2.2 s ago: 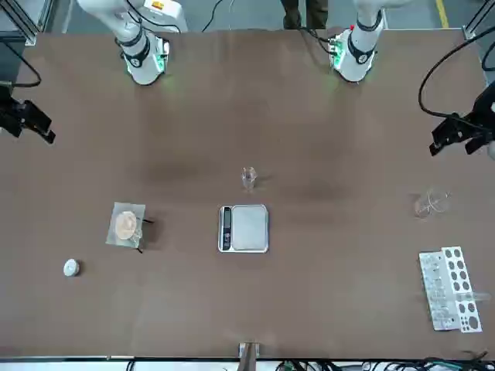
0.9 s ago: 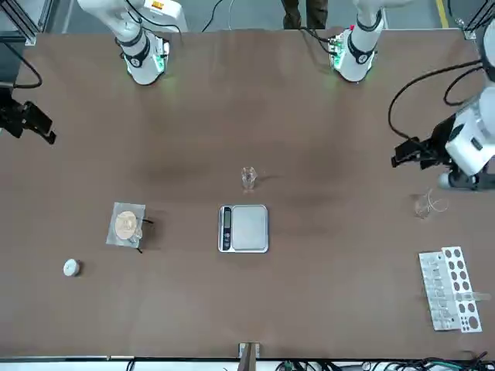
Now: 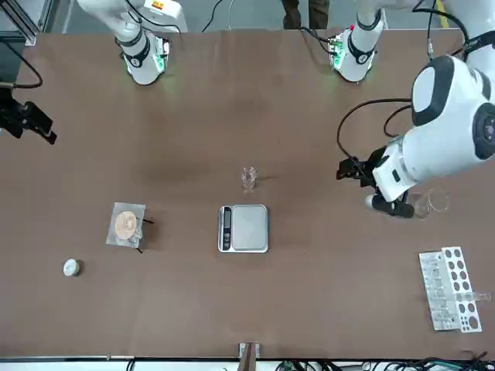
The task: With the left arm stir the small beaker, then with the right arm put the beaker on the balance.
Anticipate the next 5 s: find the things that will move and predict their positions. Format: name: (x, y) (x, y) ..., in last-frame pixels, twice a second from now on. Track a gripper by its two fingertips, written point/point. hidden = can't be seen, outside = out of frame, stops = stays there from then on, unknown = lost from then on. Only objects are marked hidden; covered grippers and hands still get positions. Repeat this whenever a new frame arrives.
left gripper: (54, 143)/(19, 138) (54, 143)/(19, 138) (54, 143)/(19, 138) (54, 143)/(19, 138) (57, 143)/(22, 138) (59, 142)/(23, 137) (59, 142)/(23, 137) (59, 146)/(22, 141) (65, 156)/(30, 151) (70, 157)/(36, 153) (72, 155)/(37, 152)
right gripper: (338, 178)/(362, 185) (301, 183)/(322, 190) (269, 173)/(286, 180) (261, 166)/(275, 171) (260, 168)/(273, 173) (259, 171)/(270, 176) (258, 173)/(268, 176) (257, 175)/(266, 177) (257, 175)/(263, 177) stops

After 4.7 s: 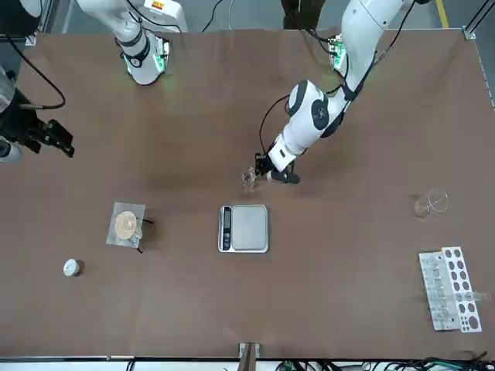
glass stirring rod: (254, 177) (254, 177) (253, 177) (251, 176) (249, 174) (248, 173) (248, 170) (247, 167) (247, 165) (246, 170) (245, 174)
right gripper: (256, 175)/(260, 176) (257, 175)/(259, 176) (256, 174)/(258, 176) (254, 172)/(256, 174) (252, 170)/(255, 172) (252, 167)/(254, 169) (250, 162)/(252, 164) (248, 157)/(251, 158) (246, 153)/(249, 154) (245, 160)/(248, 160) (243, 166)/(246, 166)

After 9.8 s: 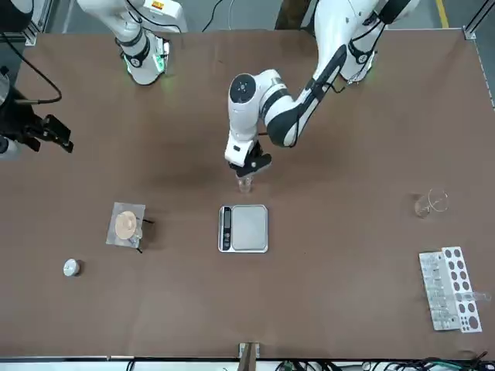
glass stirring rod: (244, 179) (243, 176) (242, 174) (267, 178) (337, 188) (428, 185) (467, 181) (466, 183) (455, 191) (447, 196) (443, 200)
left gripper: (70, 151)/(37, 150) (71, 151)/(38, 150) (72, 151)/(39, 150) (73, 150)/(40, 149) (73, 149)/(41, 149) (71, 149)/(39, 148) (73, 148)/(41, 148) (80, 146)/(47, 148) (91, 141)/(58, 147) (113, 132)/(83, 150) (148, 126)/(125, 156)
right gripper: (239, 169)/(242, 170) (238, 167)/(241, 168) (238, 164)/(241, 165) (265, 170)/(268, 171) (335, 183)/(338, 186) (429, 181)/(432, 184) (472, 173)/(475, 177) (472, 175)/(474, 179) (462, 183)/(463, 186) (454, 189)/(455, 192) (449, 193)/(450, 196)

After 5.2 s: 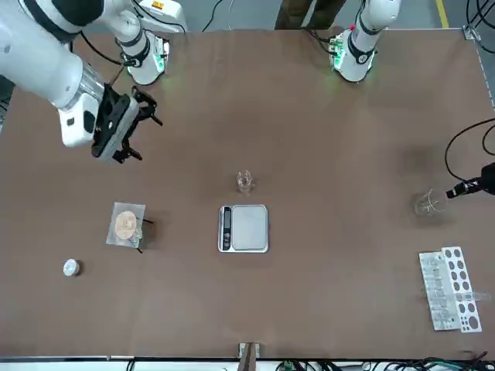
left gripper: (162, 124)/(142, 159) (167, 136)/(151, 171) (187, 150)/(173, 186) (200, 158)/(188, 192) (205, 159)/(194, 191) (213, 156)/(204, 188) (218, 160)/(210, 190) (222, 163)/(215, 192) (226, 166)/(220, 194) (230, 167)/(225, 194) (234, 166)/(229, 194)
right gripper: (447, 195)/(449, 198) (446, 196)/(448, 199) (447, 197)/(448, 200) (453, 197)/(454, 200) (466, 187)/(469, 192) (465, 185)/(468, 190) (463, 184)/(466, 190) (461, 184)/(465, 190) (459, 183)/(463, 189) (457, 181)/(460, 187) (454, 179)/(457, 185)

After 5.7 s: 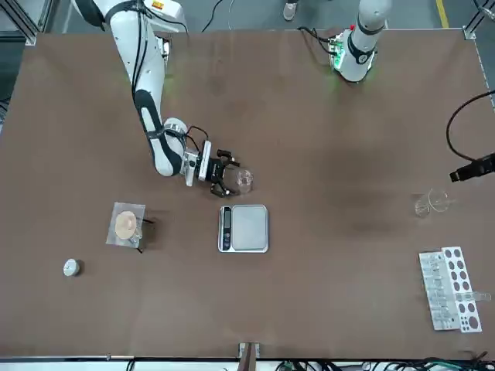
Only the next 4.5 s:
small glass beaker: (244, 182) (244, 182) (244, 182) (244, 182) (244, 182) (244, 184) (244, 188) (244, 196) (243, 209) (243, 217)
left gripper: (240, 165)/(236, 193) (243, 164)/(239, 192) (246, 162)/(241, 189) (249, 163)/(244, 191) (250, 169)/(246, 188) (251, 174)/(246, 192) (251, 178)/(246, 198) (251, 186)/(246, 206) (251, 200)/(245, 220) (251, 208)/(245, 228)
right gripper: (450, 175)/(453, 182) (452, 167)/(456, 174) (440, 168)/(443, 175) (443, 150)/(473, 144) (440, 147)/(476, 139) (436, 145)/(472, 139) (433, 142)/(469, 137) stops

